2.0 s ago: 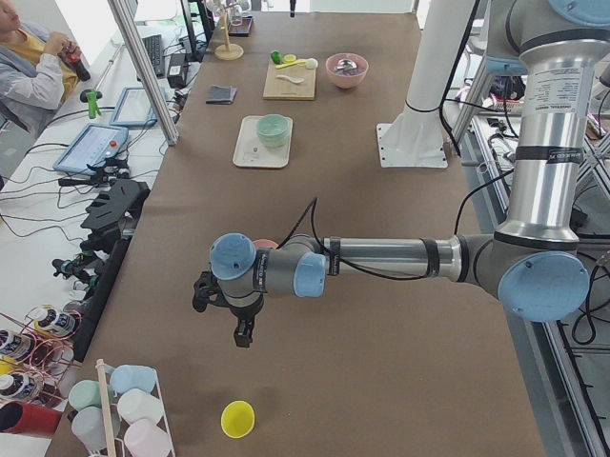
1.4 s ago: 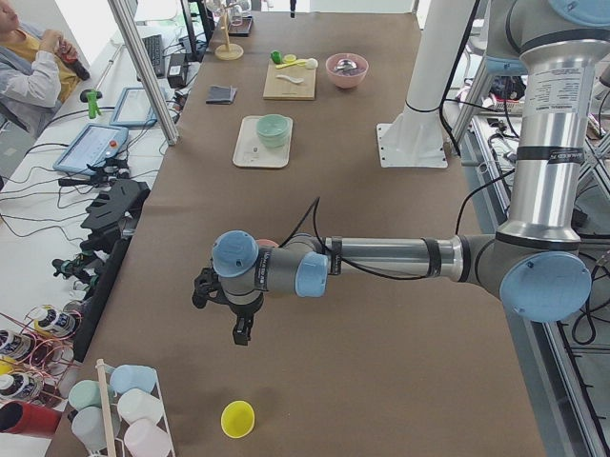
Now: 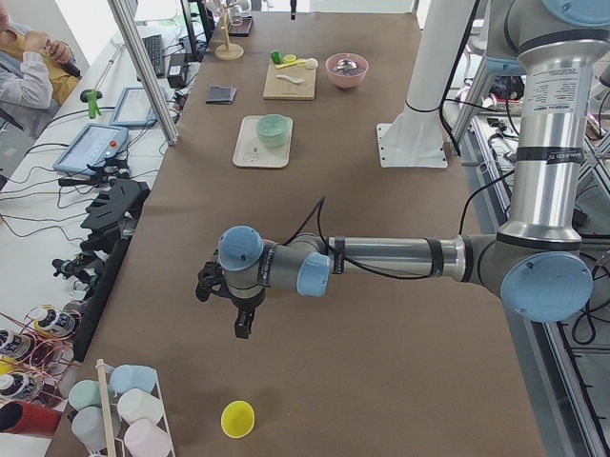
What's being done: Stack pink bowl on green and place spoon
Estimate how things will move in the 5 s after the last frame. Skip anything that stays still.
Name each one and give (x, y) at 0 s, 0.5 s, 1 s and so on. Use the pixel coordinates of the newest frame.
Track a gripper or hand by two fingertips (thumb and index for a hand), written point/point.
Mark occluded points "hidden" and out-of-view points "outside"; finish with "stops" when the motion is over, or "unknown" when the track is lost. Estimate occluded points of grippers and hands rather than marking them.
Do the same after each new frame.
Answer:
small pink bowl: (261, 260) (261, 260) (261, 260) (261, 260) (261, 260) hidden hidden hidden hidden hidden (269, 113)
left gripper: (241, 338)/(243, 333) (247, 324)/(249, 320) (253, 311)/(254, 306) (260, 297)/(261, 291) (262, 280)/(263, 272) (256, 255)/(258, 249) (250, 231)/(252, 226) (251, 203)/(253, 199) (259, 173)/(260, 169) (267, 144)/(267, 139) (270, 128)/(271, 123)
right gripper: (293, 20)/(294, 17) (294, 24)/(294, 21) (295, 28)/(295, 24) (295, 35)/(295, 31) (294, 45)/(294, 41) (294, 50)/(294, 46) (294, 55)/(294, 51) (292, 61)/(292, 57) (289, 67)/(289, 63) (286, 73)/(286, 69) (284, 76)/(284, 73)
hand on the left: (44, 37)/(50, 42) (45, 48)/(52, 51) (47, 58)/(54, 59) (47, 65)/(54, 64) (44, 61)/(51, 59) (38, 49)/(46, 47) (32, 37)/(40, 35) (34, 34)/(41, 33) (41, 38)/(48, 39) (48, 42)/(55, 45) (53, 45)/(59, 49)
hand on the right: (53, 45)/(51, 51) (45, 37)/(42, 40) (37, 30)/(32, 28) (28, 21)/(22, 17) (25, 16)/(19, 13) (31, 22)/(25, 19) (37, 28)/(32, 25) (43, 34)/(39, 33) (50, 40)/(46, 42) (56, 45)/(53, 51) (59, 49)/(58, 56)

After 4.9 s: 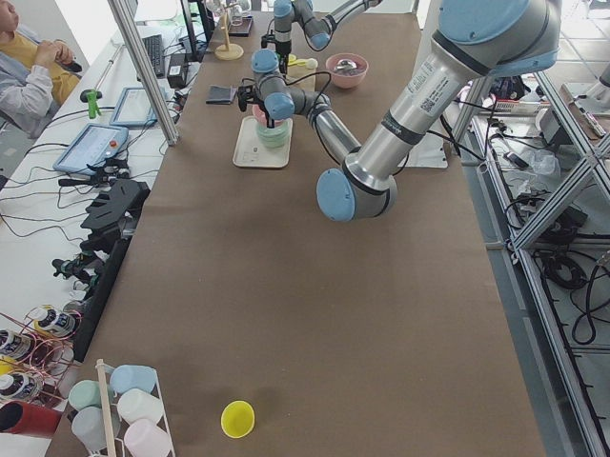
white spoon: (291, 79) (291, 79) (291, 79) hidden hidden hidden hidden (262, 119) stops
left gripper: (271, 128)/(271, 123) (270, 127)/(270, 122) (269, 127)/(270, 122) (270, 134)/(271, 129) (271, 144)/(272, 138) (273, 156)/(273, 149) (274, 175)/(274, 169) (275, 194)/(276, 189) (276, 225)/(277, 219) (275, 284)/(277, 279) (274, 311)/(276, 307)
right gripper: (284, 76)/(284, 72) (284, 77)/(284, 74) (285, 79)/(285, 76) (278, 78)/(280, 76) (270, 77)/(273, 76) (262, 80)/(267, 78) (260, 94)/(265, 92) (257, 108)/(263, 105) (260, 79)/(269, 74) (269, 46)/(271, 42) (274, 33)/(274, 30)
hand on the left: (52, 45)/(58, 49) (55, 47)/(61, 51) (58, 49)/(64, 53) (61, 50)/(68, 55) (65, 51)/(71, 57) (69, 52)/(76, 59) (75, 56)/(80, 62) (80, 59)/(85, 66) (81, 64)/(86, 71) (73, 72)/(80, 78) (72, 77)/(79, 83)
hand on the right: (59, 49)/(57, 56) (60, 49)/(60, 58) (62, 50)/(62, 60) (61, 45)/(65, 55) (60, 39)/(67, 47) (70, 31)/(79, 38) (115, 19)/(123, 23) (159, 7)/(167, 7) (164, 11)/(171, 12) (99, 49)/(106, 57) (80, 64)/(87, 73)

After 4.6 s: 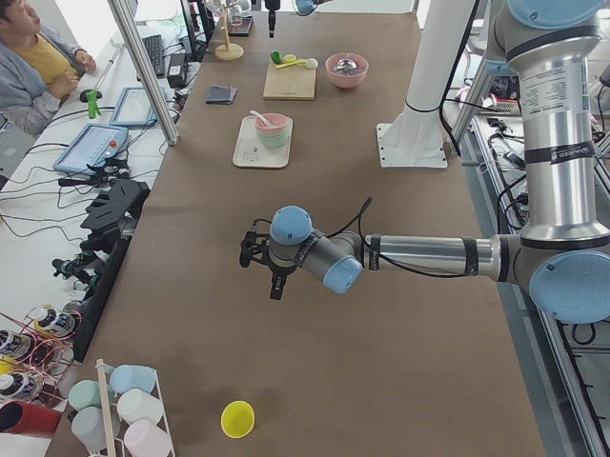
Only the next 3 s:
left gripper: (274, 299)/(276, 294) (274, 316)/(276, 311) (274, 332)/(275, 327) (275, 340)/(276, 335) stops
right gripper: (271, 38)/(272, 34) (274, 31)/(275, 28) (278, 25)/(278, 22) stops
hand on the left: (71, 74)/(78, 80) (73, 78)/(79, 84) (74, 81)/(80, 88) (77, 84)/(83, 90) (80, 87)/(87, 91) stops
hand on the right: (83, 59)/(90, 69) (80, 66)/(86, 75) (76, 73)/(82, 81) (75, 74)/(81, 83) (75, 74)/(81, 82) (79, 72)/(85, 80) (94, 65)/(105, 70)

